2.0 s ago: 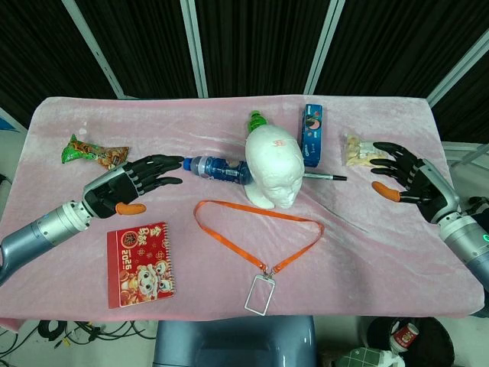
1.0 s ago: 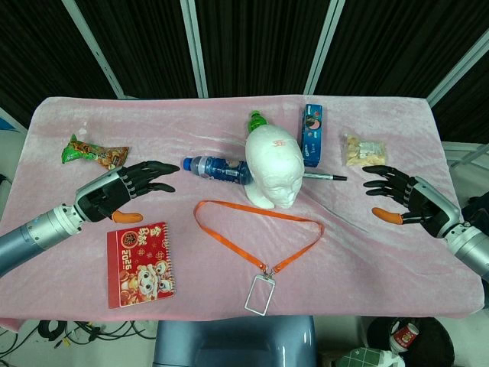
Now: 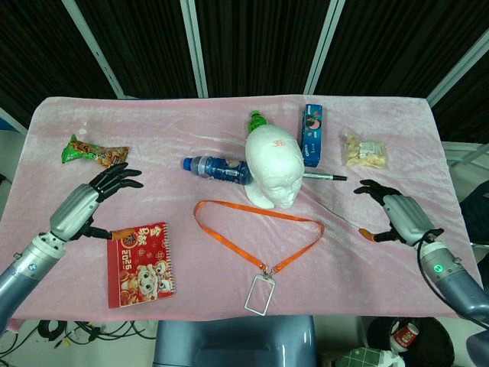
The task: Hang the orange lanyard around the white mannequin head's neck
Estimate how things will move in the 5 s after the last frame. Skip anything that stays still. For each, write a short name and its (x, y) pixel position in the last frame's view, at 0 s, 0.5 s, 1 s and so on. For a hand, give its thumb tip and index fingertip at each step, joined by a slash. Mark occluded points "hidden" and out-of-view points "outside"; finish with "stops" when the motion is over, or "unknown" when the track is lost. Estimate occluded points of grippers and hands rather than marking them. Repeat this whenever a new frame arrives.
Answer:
left hand: (134, 230)/(143, 186) (101, 237)/(99, 196) (96, 238)/(93, 199) (92, 238)/(89, 199) (90, 238)/(86, 199) (90, 238)/(86, 200) (90, 239)/(88, 200) (103, 236)/(105, 198) (139, 214)/(142, 189) (181, 207)/(181, 189) (198, 202)/(196, 189)
right hand: (359, 229)/(354, 192) (317, 230)/(318, 203) (309, 224)/(311, 208) (309, 225)/(312, 214) (310, 224)/(313, 217) (309, 222)/(312, 219) (309, 222)/(312, 220) (308, 224)/(310, 222) (307, 225)/(309, 223) stops

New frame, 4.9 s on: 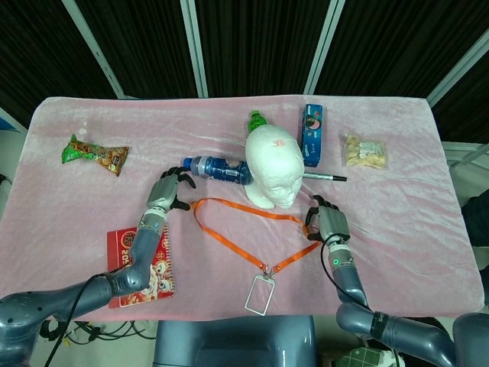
orange lanyard with badge holder: (258, 246) (258, 246) (259, 247) (260, 248) (260, 248) (260, 248) (265, 239) (268, 214) (270, 199) (268, 183) (268, 167)
left hand: (197, 203)/(195, 188) (202, 201)/(199, 192) (201, 202)/(199, 197) (203, 204)/(202, 201) (205, 205)/(204, 203) (215, 205)/(214, 203) (207, 198)/(206, 195) (200, 178)/(198, 174) (205, 166)/(203, 162) (207, 154)/(205, 150) (203, 143)/(202, 140)
right hand: (304, 226)/(306, 225) (306, 226)/(308, 224) (309, 225)/(310, 223) (309, 224)/(312, 223) (308, 223)/(311, 222) (305, 220)/(308, 218) (321, 212)/(324, 210) (328, 206)/(330, 203) (327, 186)/(329, 182) (323, 160)/(325, 156) (325, 138)/(328, 135)

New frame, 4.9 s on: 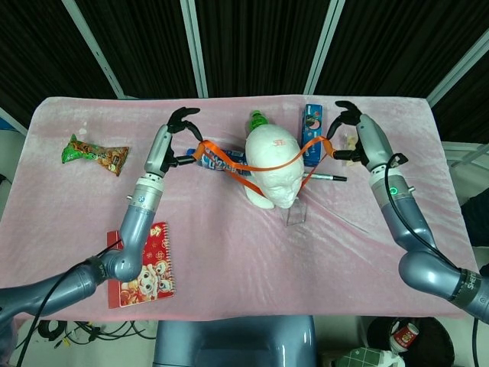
orange lanyard with badge holder: (267, 169) (268, 159) (266, 154) (263, 152) (265, 163) (270, 176) stops
left hand: (203, 144)/(202, 141) (204, 138)/(202, 135) (199, 136)/(198, 133) (199, 137)/(197, 134) (206, 147)/(201, 132) (208, 155)/(198, 120) (190, 159)/(182, 122) (143, 186)/(137, 147) (84, 231)/(76, 191) (67, 246)/(53, 207) (62, 248)/(46, 209)
right hand: (325, 141)/(328, 138) (325, 126)/(328, 123) (325, 121)/(327, 118) (320, 120)/(322, 117) (307, 129)/(311, 113) (308, 136)/(322, 103) (348, 138)/(370, 103) (400, 158)/(416, 119) (411, 197)/(415, 171) (358, 218)/(353, 199) (323, 220)/(316, 202)

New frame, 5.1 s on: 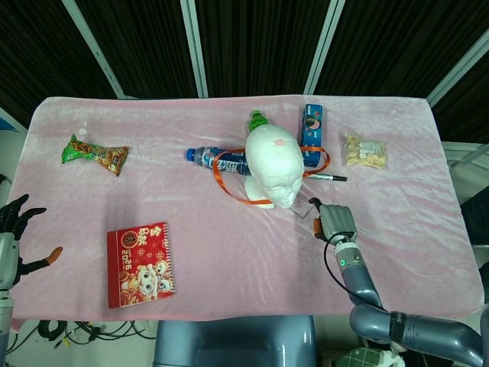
orange lanyard with badge holder: (270, 176) (270, 176) (270, 176) (270, 176) (271, 178) (271, 179) (271, 179) (271, 182) (271, 187) (271, 192) (271, 198)
right hand: (316, 219)/(309, 202) (309, 222)/(303, 206) (308, 228)/(301, 212) (306, 231)/(299, 216) (303, 235)/(296, 220) (303, 240)/(295, 225) (302, 240)/(294, 224) (300, 244)/(291, 229) (297, 254)/(287, 240) (296, 264)/(286, 250) (296, 275)/(284, 261)

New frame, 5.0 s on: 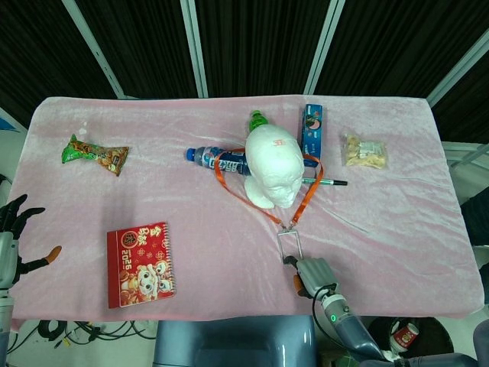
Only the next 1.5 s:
right hand: (296, 275)/(284, 261) (298, 287)/(286, 273) (297, 290)/(284, 274) (313, 283)/(307, 243)

